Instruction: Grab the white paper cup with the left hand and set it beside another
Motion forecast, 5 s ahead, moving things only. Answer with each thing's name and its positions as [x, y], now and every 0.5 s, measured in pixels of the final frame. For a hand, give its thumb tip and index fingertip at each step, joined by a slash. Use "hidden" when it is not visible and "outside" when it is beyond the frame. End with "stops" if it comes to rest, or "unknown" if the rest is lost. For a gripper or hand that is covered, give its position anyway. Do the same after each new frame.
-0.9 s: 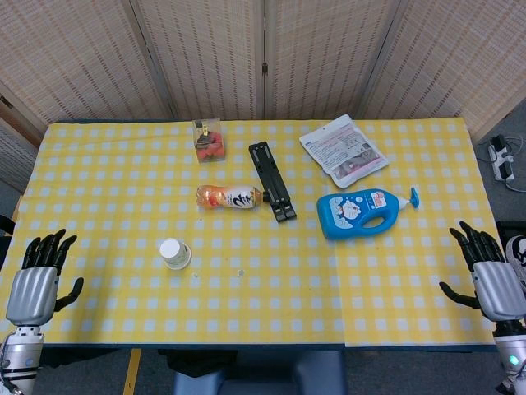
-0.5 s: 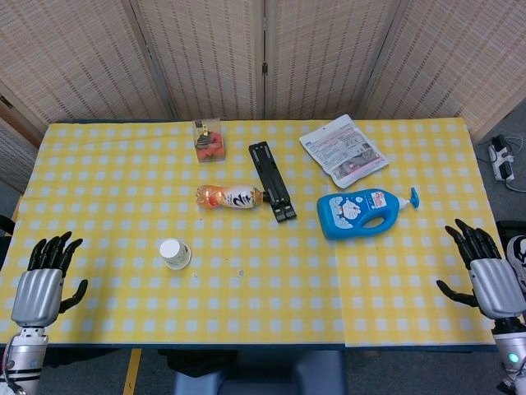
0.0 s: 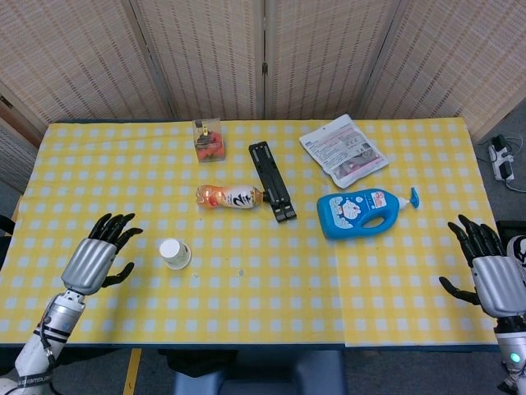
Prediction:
white paper cup: [174, 253] [174, 253] [174, 253] [174, 253] [174, 253] [176, 252] [176, 249] [172, 246] [166, 242] [150, 237] [136, 243]
left robot hand: [132, 264]/[141, 230] [158, 262]/[174, 230] [167, 264]/[182, 234] [168, 263]/[182, 235] [168, 260]/[182, 237] [168, 258]/[180, 239] [167, 256]/[179, 235] [163, 254]/[176, 233] [156, 251]/[168, 229] [140, 248]/[151, 224] [129, 252]/[138, 229]
right robot hand: [441, 278]/[449, 223] [448, 276]/[458, 220] stops

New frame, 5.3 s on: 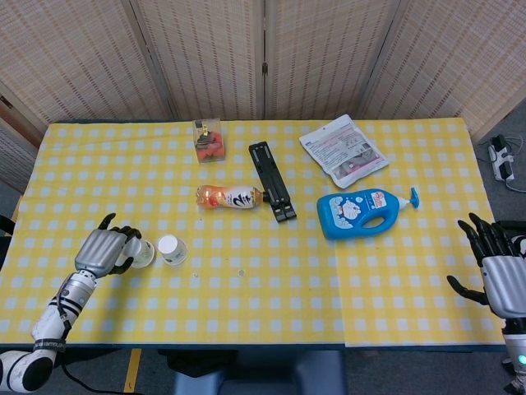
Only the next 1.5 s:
white paper cup: [138, 251] [148, 251] stops
left robot hand: [131, 258]/[140, 237] [142, 257]/[151, 236] [145, 259]/[157, 225] [127, 246]/[133, 203]

